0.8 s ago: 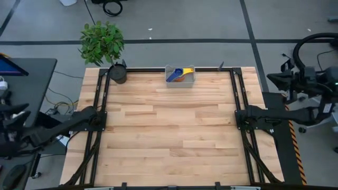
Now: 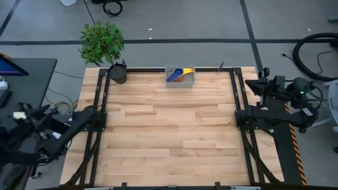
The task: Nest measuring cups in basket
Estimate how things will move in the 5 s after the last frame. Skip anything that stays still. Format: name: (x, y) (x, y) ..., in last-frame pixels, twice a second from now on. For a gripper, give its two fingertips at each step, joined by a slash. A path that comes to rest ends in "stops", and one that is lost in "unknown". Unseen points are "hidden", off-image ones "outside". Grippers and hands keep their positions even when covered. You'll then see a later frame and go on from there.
robot's left gripper: (50, 104)/(54, 110) (93, 83)/(95, 88) (114, 80)/(115, 85) (121, 82)/(123, 86) (124, 85)/(126, 89) stops
robot's right gripper: (244, 80)/(245, 80) (226, 85)/(226, 85) (217, 91)/(217, 91) (212, 95)/(212, 95) stops

